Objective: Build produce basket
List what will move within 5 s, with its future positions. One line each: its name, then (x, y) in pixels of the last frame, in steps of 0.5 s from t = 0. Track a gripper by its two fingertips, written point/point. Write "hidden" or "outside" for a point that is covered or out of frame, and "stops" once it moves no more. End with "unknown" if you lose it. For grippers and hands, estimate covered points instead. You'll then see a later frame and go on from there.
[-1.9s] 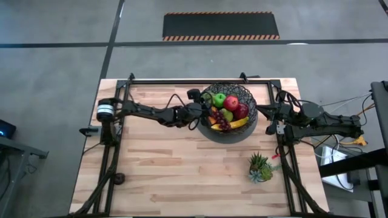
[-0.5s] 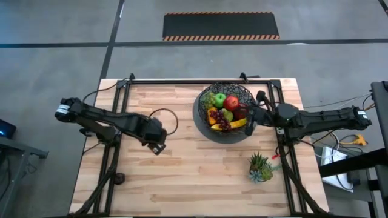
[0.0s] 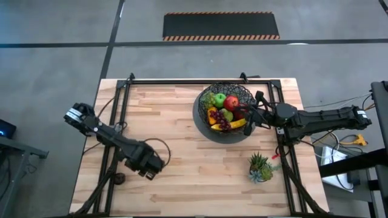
dark round fruit: (119, 179) (119, 179) (119, 179) (119, 179) (138, 171) (164, 161) (185, 147) (194, 135) (194, 131) stops
robot's left gripper: (134, 170)/(139, 173) (123, 174)/(131, 178) (115, 177)/(127, 182) (114, 178)/(126, 183) (117, 179)/(125, 183) (159, 162)/(164, 169) (187, 143)/(187, 153) (195, 128)/(196, 138) stops
robot's right gripper: (233, 107)/(233, 107) (232, 107)/(232, 107) (232, 107)/(232, 107) (232, 107)/(232, 107) (232, 107)/(232, 107) (231, 108)/(231, 108) (222, 125)/(222, 125) (214, 131)/(214, 131) (205, 132)/(204, 123) (202, 136)/(202, 124) (201, 136)/(201, 124)

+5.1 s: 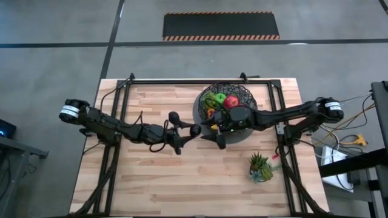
dark round fruit: (195, 130) (196, 129) (196, 129) (196, 128) (197, 127) (204, 125) (219, 123) (231, 121) stops
robot's left gripper: (195, 126)/(195, 135) (196, 123)/(197, 133) (195, 123)/(197, 132) (195, 122)/(197, 133) (193, 118)/(196, 132) (191, 115)/(196, 129) (190, 113)/(195, 127) (190, 113)/(195, 127) (189, 112)/(194, 126) (179, 119)/(181, 134) (163, 125)/(163, 140)
robot's right gripper: (201, 136)/(201, 124) (196, 135)/(196, 123) (190, 134)/(190, 124) (190, 134)/(190, 126) (191, 133)/(191, 125) (198, 131)/(200, 123) (211, 124)/(214, 116) (231, 119)/(237, 112) (233, 121)/(240, 112) (230, 113)/(236, 103) (221, 121)/(223, 107)

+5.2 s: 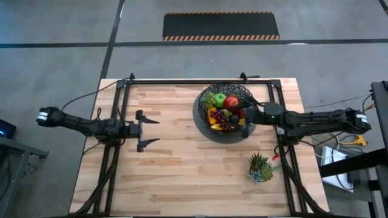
robot's left gripper: (159, 123)/(159, 138) (153, 121)/(154, 135) (152, 120)/(153, 134) (152, 120)/(153, 134) (152, 120)/(153, 134) (151, 116)/(154, 130) stops
robot's right gripper: (225, 122)/(227, 108) (235, 123)/(237, 109) (241, 123)/(243, 109) (244, 122)/(246, 109) (247, 123)/(249, 109) (245, 125)/(246, 112) stops

